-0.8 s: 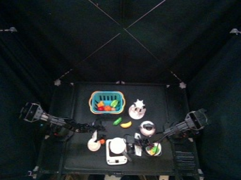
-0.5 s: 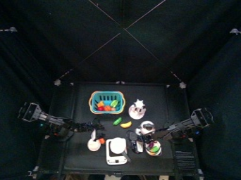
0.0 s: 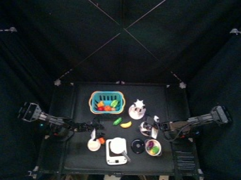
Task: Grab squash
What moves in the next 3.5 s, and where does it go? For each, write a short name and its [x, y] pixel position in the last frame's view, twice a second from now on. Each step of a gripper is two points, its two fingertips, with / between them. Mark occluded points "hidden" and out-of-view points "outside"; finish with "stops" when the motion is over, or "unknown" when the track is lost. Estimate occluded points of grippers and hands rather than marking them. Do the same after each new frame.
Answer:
yellow-orange toy squash: [101, 104] [101, 104] [101, 104] hidden hidden hidden [105, 103] [106, 103]
robot's left gripper: [106, 128]/[107, 136] [106, 120]/[107, 127] [102, 99]/[106, 106] [102, 98]/[104, 105] [103, 101]/[105, 107] [104, 101]/[106, 107] [108, 98]/[109, 105] [109, 98]/[110, 106]
robot's right gripper: [143, 131]/[144, 123] [134, 121]/[135, 113] [125, 123]/[127, 116] [120, 124]/[122, 117] [121, 125]/[122, 118] [121, 126]/[123, 119] [121, 127]/[123, 119] [123, 126]/[125, 119]

